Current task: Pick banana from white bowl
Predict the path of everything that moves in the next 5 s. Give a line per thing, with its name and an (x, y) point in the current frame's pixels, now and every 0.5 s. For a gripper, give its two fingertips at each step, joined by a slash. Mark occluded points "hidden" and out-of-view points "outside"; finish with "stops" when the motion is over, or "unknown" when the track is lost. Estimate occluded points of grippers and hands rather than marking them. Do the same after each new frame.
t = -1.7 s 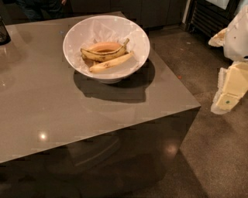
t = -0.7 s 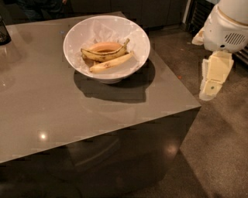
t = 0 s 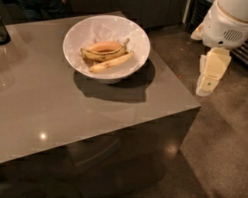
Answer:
robot gripper: (201, 94)/(192, 38) (186, 78)/(176, 26) (167, 64)/(157, 16) (162, 62)/(153, 14) (152, 57)/(144, 14) (139, 50)/(132, 16) (126, 43)/(119, 18) (124, 43)/(117, 20) (123, 45)/(117, 24) (122, 49)/(116, 29) (121, 53)/(117, 37)

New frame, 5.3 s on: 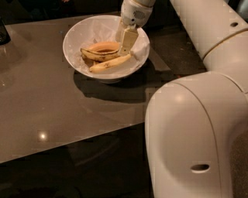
robot gripper: (122, 56)/(117, 41) (125, 59)/(120, 45) (126, 61)/(121, 48) (125, 62)/(121, 49) (125, 63)/(121, 51) (126, 63)/(122, 53) (127, 64)/(123, 54) (127, 64)/(124, 55) (127, 63)/(124, 55) (124, 63)/(121, 54) (123, 62)/(120, 51)

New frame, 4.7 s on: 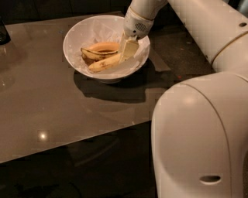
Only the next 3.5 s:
yellow banana: (110, 61) (110, 60) (108, 58) (107, 57) (105, 55) (106, 59) (107, 62) (107, 65)
robot gripper: (123, 63)/(121, 53) (124, 62)/(120, 50) (123, 61)/(119, 47) (122, 60)/(118, 45) (121, 59)/(117, 43) (122, 63)/(118, 47) (124, 67)/(119, 50) (125, 70)/(120, 53)

